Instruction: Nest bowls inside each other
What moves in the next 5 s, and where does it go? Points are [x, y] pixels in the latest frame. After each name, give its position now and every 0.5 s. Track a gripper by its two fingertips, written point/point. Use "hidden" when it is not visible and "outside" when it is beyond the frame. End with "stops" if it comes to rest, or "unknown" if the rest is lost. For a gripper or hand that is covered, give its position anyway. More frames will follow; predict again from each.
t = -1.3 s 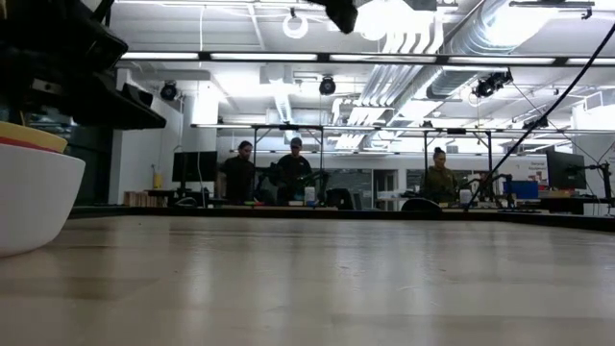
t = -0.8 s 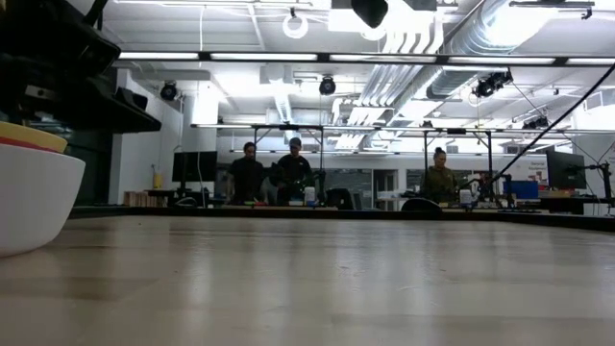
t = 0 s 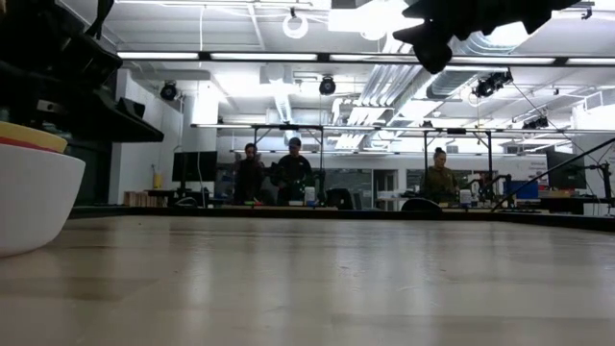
robot's left gripper: [158, 136]/[152, 136] [158, 145]/[152, 145] [154, 161]/[148, 161] stops
robot's right gripper: [398, 16]/[391, 35] [399, 41]/[393, 58] [397, 36]/[391, 54] [401, 41]/[393, 57] [441, 69]/[430, 86] [458, 103]/[448, 117] [453, 148]/[451, 157] [461, 166]/[461, 171] [471, 154]/[467, 161] [479, 143]/[471, 152] [479, 144]/[472, 153]

